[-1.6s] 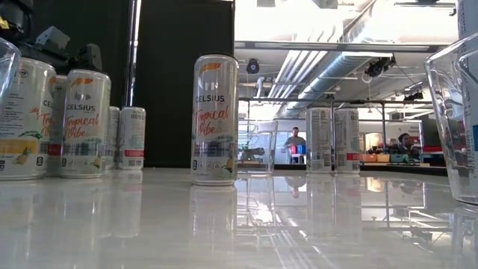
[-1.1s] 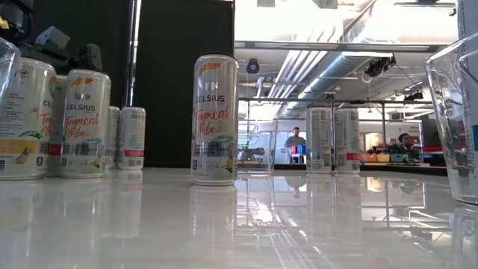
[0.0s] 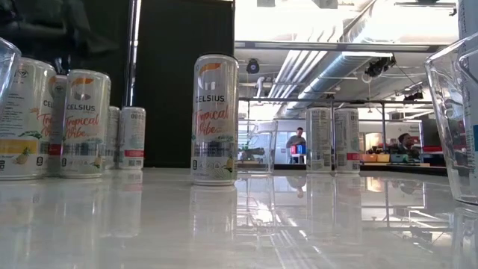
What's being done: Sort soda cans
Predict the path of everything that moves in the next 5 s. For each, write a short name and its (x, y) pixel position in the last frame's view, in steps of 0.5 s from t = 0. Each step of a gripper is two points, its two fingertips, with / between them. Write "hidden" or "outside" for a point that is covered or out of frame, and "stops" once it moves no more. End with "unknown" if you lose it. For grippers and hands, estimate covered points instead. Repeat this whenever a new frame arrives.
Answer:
robot's left gripper: (111, 34)/(111, 34) outside outside (112, 5)/(120, 5) (138, 15)/(141, 11) (155, 11)/(155, 6) stops
robot's right gripper: outside (286, 17)/(297, 36) (253, 33)/(265, 52) (259, 37)/(269, 53) outside (205, 29)/(216, 50) (199, 53)/(210, 71) (198, 47)/(208, 64) (193, 34)/(207, 52) (200, 56)/(210, 74) (206, 65)/(212, 82)

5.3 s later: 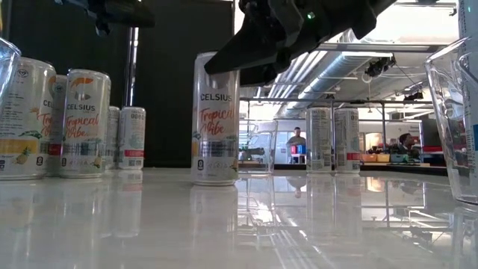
Celsius Tropical Vibe can: (216, 119) (213, 111) (213, 85) (216, 99) (219, 112) (222, 125) (224, 131) stops
robot's left gripper: (154, 13)/(154, 9) (153, 13)/(154, 9) (153, 13)/(154, 9) (154, 13)/(155, 9) (154, 12)/(155, 8) (154, 13)/(155, 9) (154, 13)/(155, 9) (154, 13)/(155, 8) outside outside (84, 2)/(84, 2)
robot's right gripper: (208, 70)/(212, 87) (207, 74)/(210, 86) (216, 11)/(223, 27) (247, 11)/(256, 22) (227, 73)/(237, 81) (211, 103)/(222, 108) (211, 109)/(224, 115) (214, 84)/(226, 92) (186, 21)/(199, 38) outside/(159, 0) outside/(80, 22)

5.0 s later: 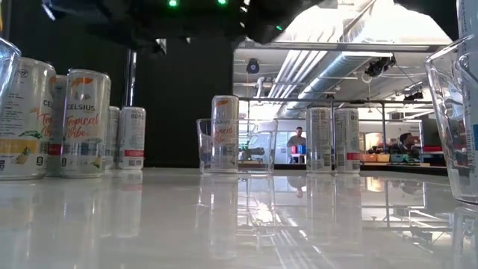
Celsius Tropical Vibe can: (85, 123) (85, 123) (85, 123) (85, 123) (85, 123) (85, 123) (85, 123) (85, 123) (100, 123) (145, 123) (214, 55)
robot's left gripper: (84, 2)/(84, 2) (86, 17)/(86, 17) (85, 14)/(85, 14) (87, 16)/(87, 16) (87, 16)/(87, 16) (87, 17)/(87, 17) (88, 17)/(88, 17) (91, 17)/(91, 17) (91, 17)/(91, 17) (94, 17)/(94, 16) (99, 16)/(99, 16)
robot's right gripper: outside/(80, 22) (66, 39)/(98, 55) (71, 50)/(101, 72) (71, 42)/(100, 64) (82, 61)/(111, 82) (79, 61)/(108, 80) (76, 64)/(105, 84) (71, 77)/(98, 90) (79, 80)/(96, 88) (118, 78)/(134, 85) (213, 9)/(225, 20)

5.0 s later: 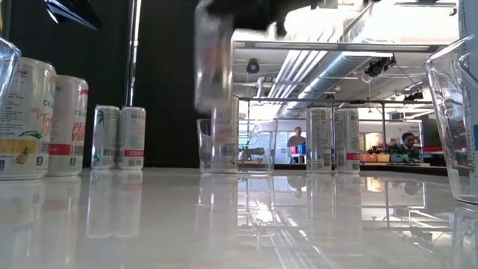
Celsius Tropical Vibe can: (225, 134) (229, 138) (252, 155) (255, 158) (255, 158) (255, 158) (255, 158) (252, 158) (255, 158) stops
Celsius Tropical Vibe can: (214, 55) (246, 61) (250, 81) (254, 94) (234, 88) (215, 117) (217, 128) (218, 132) (238, 114) (253, 103) (225, 88)
robot's left gripper: (99, 16)/(99, 16) (99, 17)/(99, 17) (100, 16)/(100, 16) (101, 16)/(101, 16) (101, 16)/(101, 16) (101, 16)/(101, 16) (101, 16)/(101, 16) (101, 16)/(101, 16) (102, 16)/(102, 16) (109, 20)/(109, 20) (107, 20)/(107, 20)
robot's right gripper: (213, 9)/(225, 20) (246, 44)/(258, 50) (248, 47)/(259, 54) (250, 62)/(261, 68) (229, 59)/(240, 66) (206, 87)/(219, 91) (208, 98)/(220, 103) (210, 100)/(224, 106) (232, 76)/(246, 83) (236, 72)/(249, 79) (222, 72)/(233, 77)

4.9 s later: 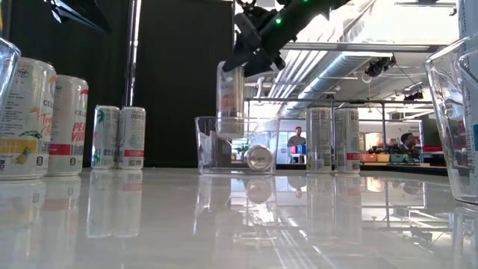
Celsius Tropical Vibe can: (258, 158) (258, 158) (258, 158) (258, 158) (258, 158) (258, 158) (258, 158) (258, 158) (254, 158) (248, 158) (242, 158)
Celsius Tropical Vibe can: (230, 100) (202, 40) (182, 92) (170, 113) stops
robot's right gripper: (223, 70)/(235, 77) outside/(211, 10) (171, 46)/(183, 58) (163, 53)/(176, 70) (158, 29)/(173, 56) (207, 18)/(226, 32) (236, 111)/(252, 112) (245, 145)/(262, 141) (224, 135)/(242, 137) (222, 148)/(243, 151) (227, 166)/(248, 167)

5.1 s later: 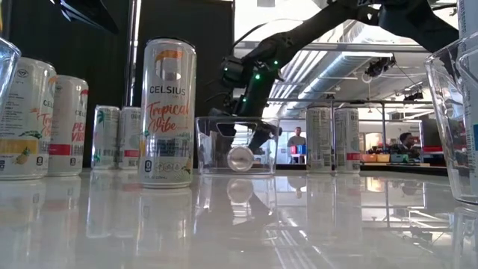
Celsius Tropical Vibe can: (240, 158) (245, 158) (243, 158) (244, 158) (251, 143) (257, 132) (246, 90) (241, 21) (274, 3) (270, 7) (267, 10)
clear plastic bin: (237, 146) (237, 146) (237, 146) (237, 146) (246, 146) (251, 146) stops
robot's left gripper: (116, 23)/(116, 23) (116, 22)/(116, 22) (116, 22)/(116, 22) (116, 22)/(116, 22) (116, 22)/(116, 22) (116, 22)/(116, 22) (116, 22)/(116, 22) (123, 16)/(123, 16) outside outside outside
robot's right gripper: (230, 167)/(251, 169) (232, 171)/(253, 172) (230, 176)/(251, 175) (236, 177)/(251, 173) (240, 146)/(253, 141) (243, 138)/(257, 134) (230, 92)/(243, 98) outside/(234, 12) outside outside outside

